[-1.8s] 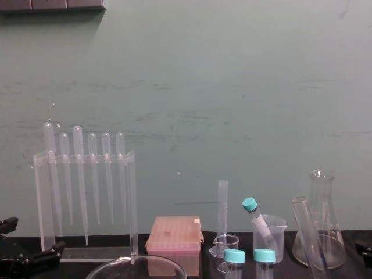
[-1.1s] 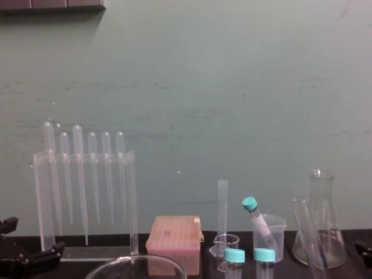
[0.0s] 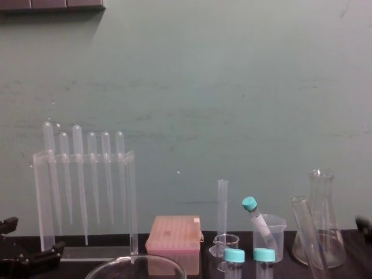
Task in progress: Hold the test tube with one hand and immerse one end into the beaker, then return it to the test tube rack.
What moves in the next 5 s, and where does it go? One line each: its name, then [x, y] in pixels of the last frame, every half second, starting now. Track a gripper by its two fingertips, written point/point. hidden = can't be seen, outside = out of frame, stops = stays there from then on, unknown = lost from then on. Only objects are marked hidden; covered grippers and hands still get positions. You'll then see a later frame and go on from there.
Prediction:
right black gripper: [359, 222]/[371, 198] [314, 124]/[354, 95] [286, 98]/[331, 74] [270, 120]/[315, 99] [269, 169]/[314, 147] [269, 205]/[312, 183] [266, 226]/[307, 205] [264, 229]/[306, 208] [267, 226]/[302, 209] [277, 222]/[295, 212] [281, 221]/[292, 213]

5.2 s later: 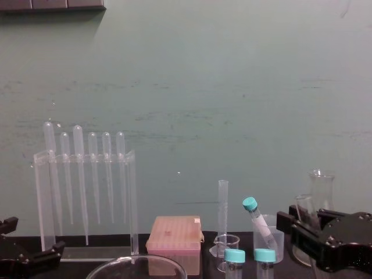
glass test tube: [321, 270] [319, 240] [316, 192] [308, 165] [296, 158] [291, 154] [291, 153] [270, 142] [217, 117] [171, 111] [135, 118]
right black gripper: [281, 221]/[292, 213] [278, 186]/[291, 179] [280, 135]/[292, 129] [275, 108]/[287, 103] [264, 101]/[276, 97] [260, 98]/[272, 94] [261, 97]/[272, 93] [240, 86]/[252, 82] [189, 61]/[199, 57] [144, 48]/[154, 46] [106, 47]/[118, 45]

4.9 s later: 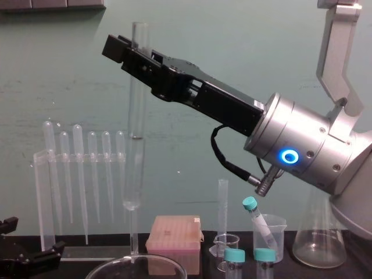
glass test tube: [136, 116] [131, 138] [132, 174] [133, 210] [133, 240] [134, 253] stops
right black gripper: [108, 45]/[119, 44] [100, 63]/[113, 62] [100, 104]/[111, 102] [99, 146]/[110, 143] [98, 181]/[109, 177] [99, 196]/[109, 192] stops

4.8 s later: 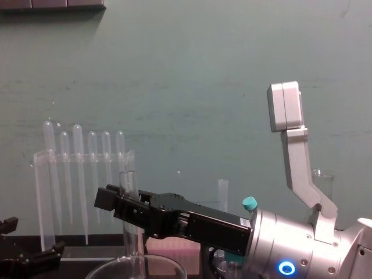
glass test tube: [134, 255] [134, 255] [134, 255] [134, 255] [134, 255] [134, 255] [134, 255] [134, 255] [134, 255] [134, 255] [120, 239]
right black gripper: [99, 198]/[109, 194] [99, 198]/[109, 194] [99, 198]/[109, 194] [99, 198]/[109, 194] [99, 198]/[109, 194] [99, 198]/[109, 194] [99, 198]/[109, 194] [99, 198]/[109, 194] [99, 198]/[109, 194] [99, 198]/[109, 194] [81, 178]/[92, 174]

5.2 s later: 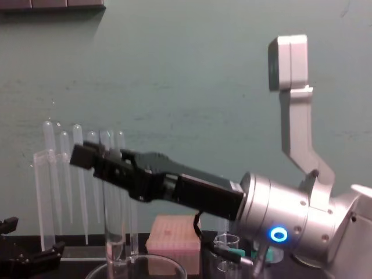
glass test tube: [115, 221] [138, 133] [234, 110] [310, 132] [321, 165] [328, 190] [328, 204] [329, 219] [335, 234] [335, 248] [328, 261]
right black gripper: [75, 155]/[86, 150] [97, 62]/[109, 58] [198, 44]/[210, 38] [276, 62]/[289, 58] [288, 95]/[301, 91] [295, 120]/[307, 117] [295, 136]/[307, 133] [295, 152]/[306, 149] [302, 167]/[313, 164] [302, 184]/[313, 181] [295, 201]/[306, 198]

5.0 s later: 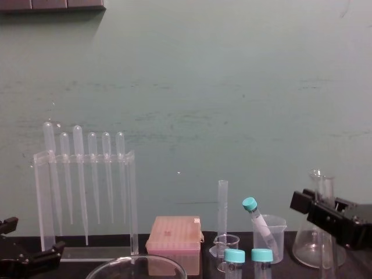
glass test tube: [328, 261] [330, 265] [331, 269] [332, 273] stops
right black gripper: [295, 201]/[306, 198] [291, 204]/[307, 199] [287, 207]/[308, 201] [282, 210]/[310, 203] [313, 170]/[332, 163] [344, 131]/[354, 122] outside outside [315, 205]/[348, 206] stops

